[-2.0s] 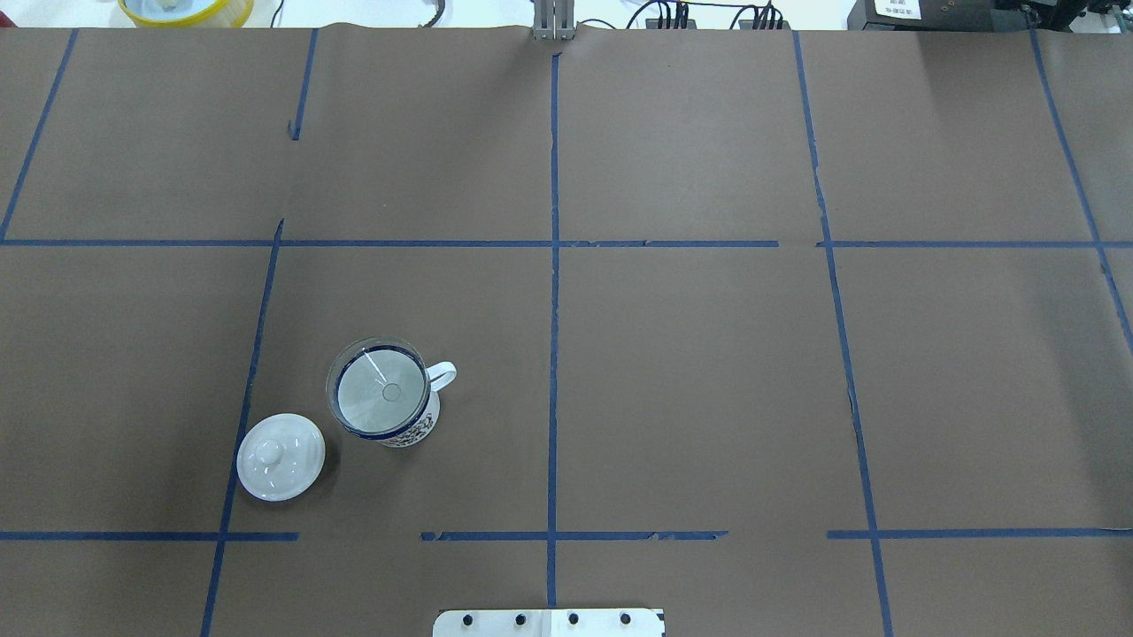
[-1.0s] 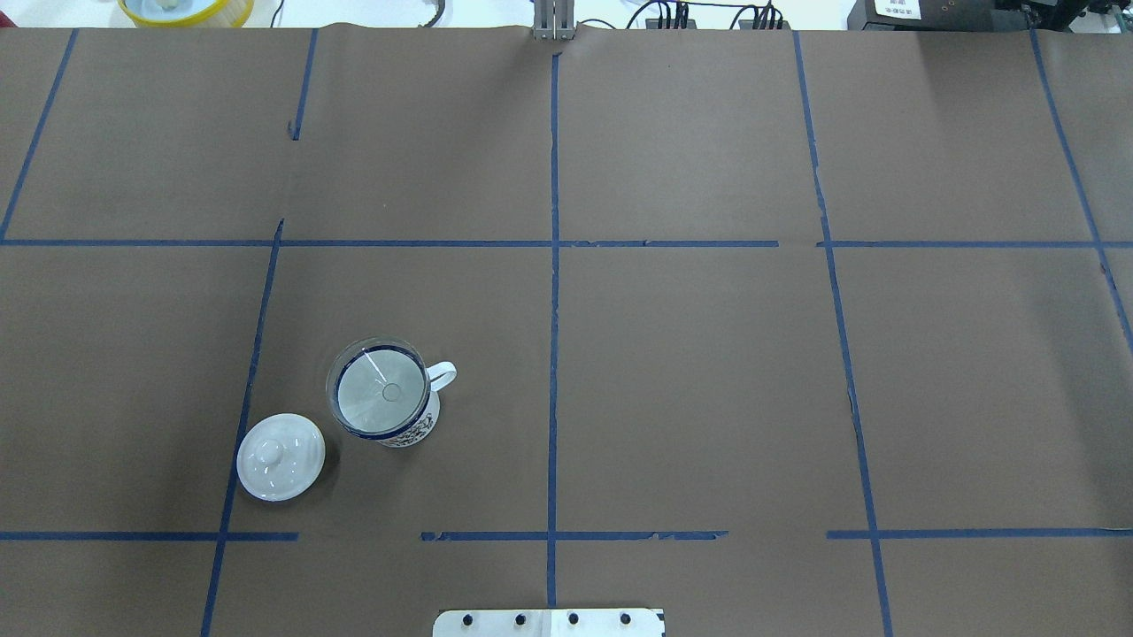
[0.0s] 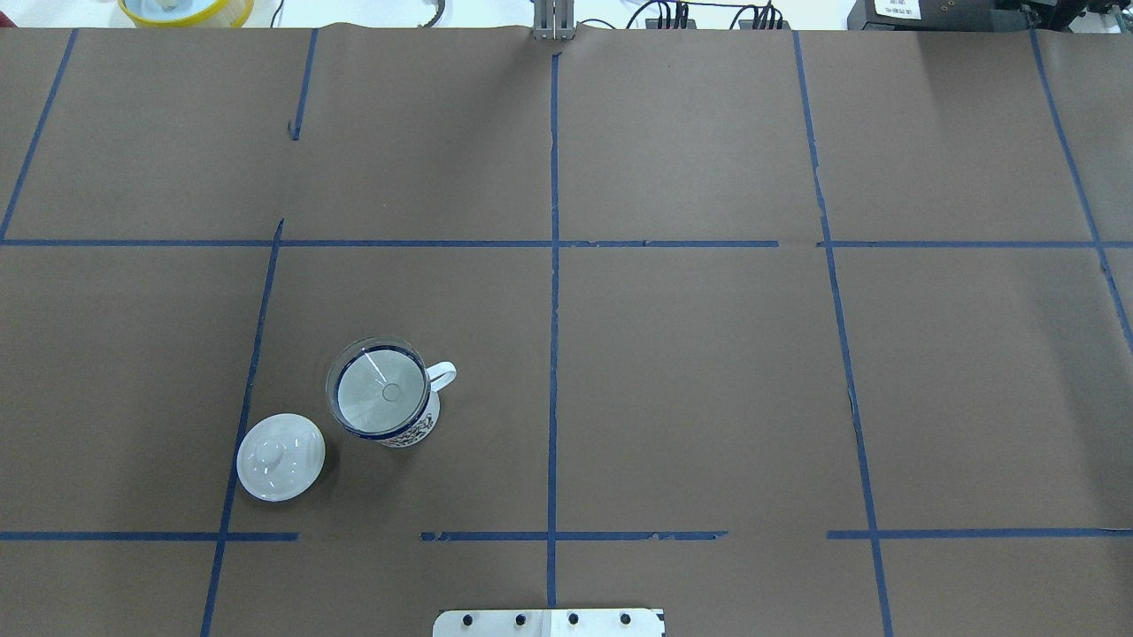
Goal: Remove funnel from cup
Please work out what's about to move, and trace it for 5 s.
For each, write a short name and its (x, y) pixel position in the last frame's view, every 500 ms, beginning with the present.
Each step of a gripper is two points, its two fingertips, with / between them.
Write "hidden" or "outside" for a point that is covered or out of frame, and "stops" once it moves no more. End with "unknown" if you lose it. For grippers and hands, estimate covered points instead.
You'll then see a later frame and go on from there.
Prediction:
clear glass funnel: (379, 389) (379, 389) (379, 389) (379, 389) (379, 389) (378, 389) (365, 389) (327, 322) (329, 207) (347, 164) (351, 154)
robot's left gripper: outside (125, 230)/(199, 173) (266, 329)/(332, 270) (332, 359)/(392, 305) (370, 369)/(422, 320) (388, 369)/(421, 336) (399, 356)/(402, 353) (362, 294)/(366, 290) (353, 154)/(356, 150) (368, 116)/(369, 112) (350, 105)/(352, 101)

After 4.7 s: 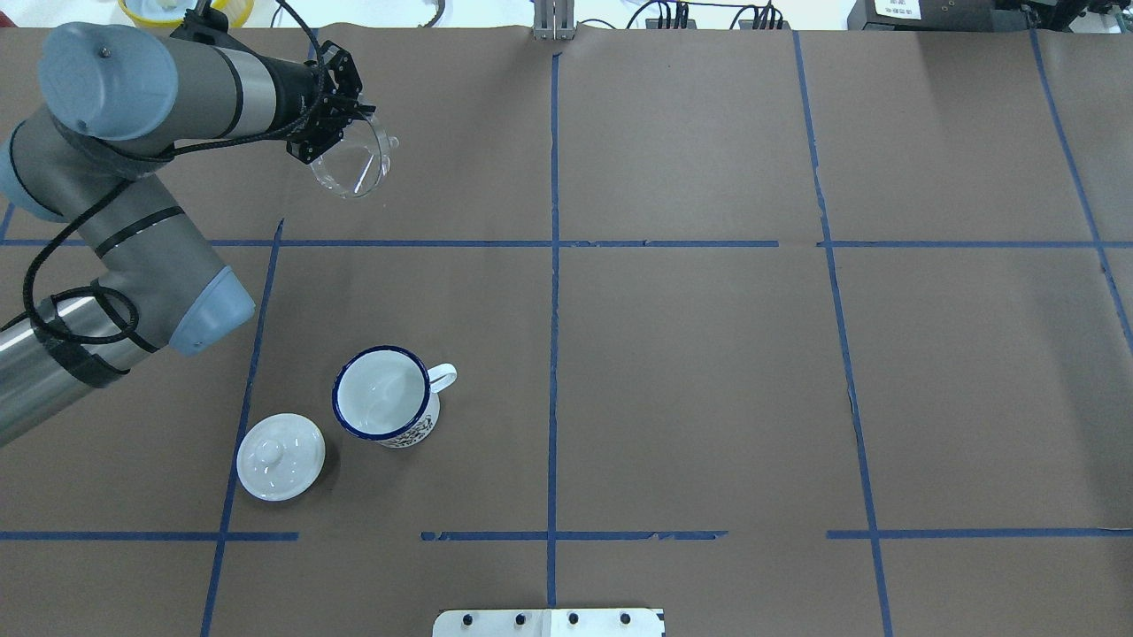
clear glass funnel: (352, 156) (350, 154) (354, 156) (374, 170) stops
robot's left gripper: (361, 109)/(363, 105) (350, 108)/(351, 104) (356, 121)/(357, 117) (372, 133)/(372, 130) (376, 154)/(382, 124) (359, 199)/(388, 143) (241, 285)/(302, 240) (203, 419)/(272, 374) (230, 474)/(293, 427) (247, 474)/(300, 432) (262, 465)/(290, 442)

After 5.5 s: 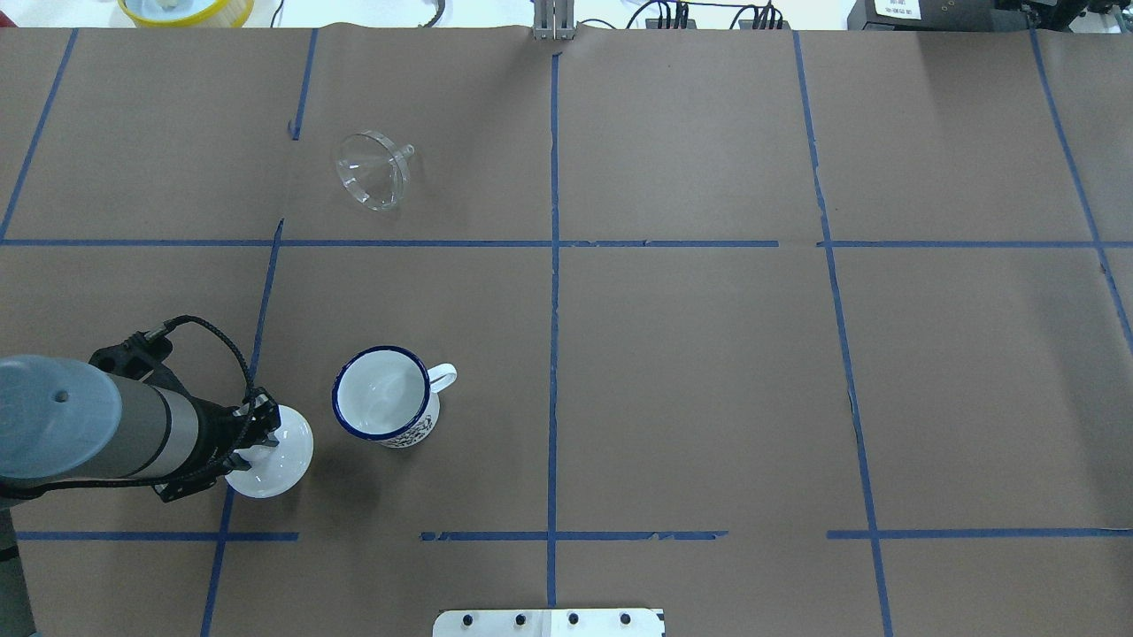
white lid with knob: (267, 451) (304, 436) (342, 420) (374, 407) (377, 405) (377, 386) stops
robot's left gripper: (247, 460)/(271, 440) (255, 445)/(280, 423) (315, 427)/(340, 405) (357, 414)/(381, 393) (361, 411)/(385, 391) (359, 392)/(384, 371) (358, 387)/(383, 367) (363, 385)/(387, 365) (367, 385)/(391, 366) (360, 391)/(396, 361) (323, 365)/(391, 319)

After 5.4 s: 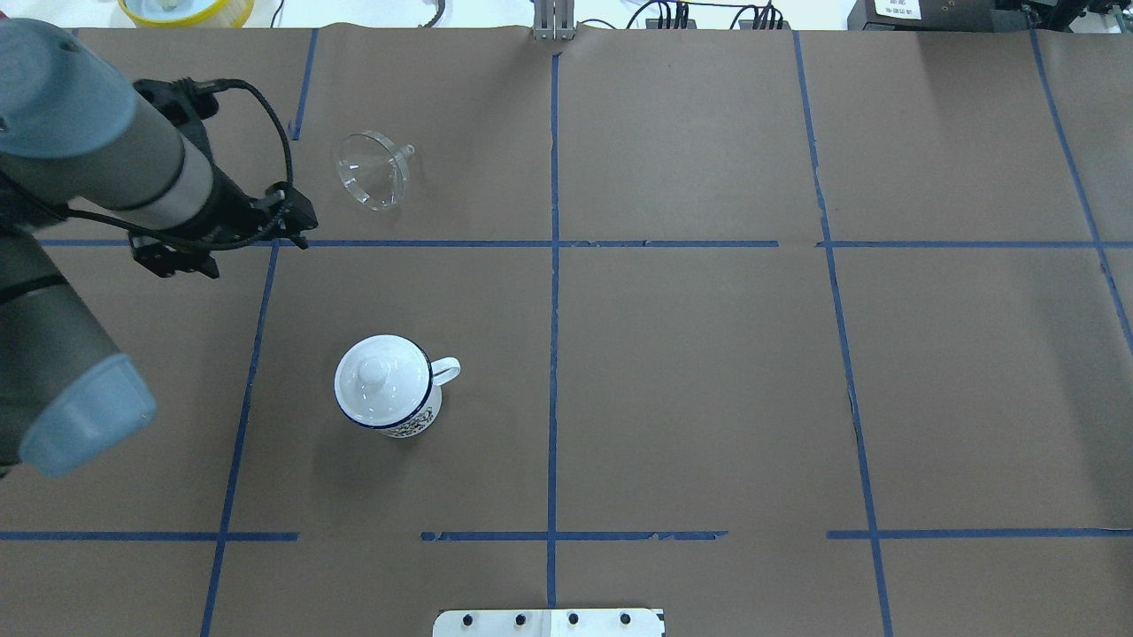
robot's left gripper: (211, 268)/(292, 242) outside/(15, 209) outside outside outside outside outside outside outside outside outside

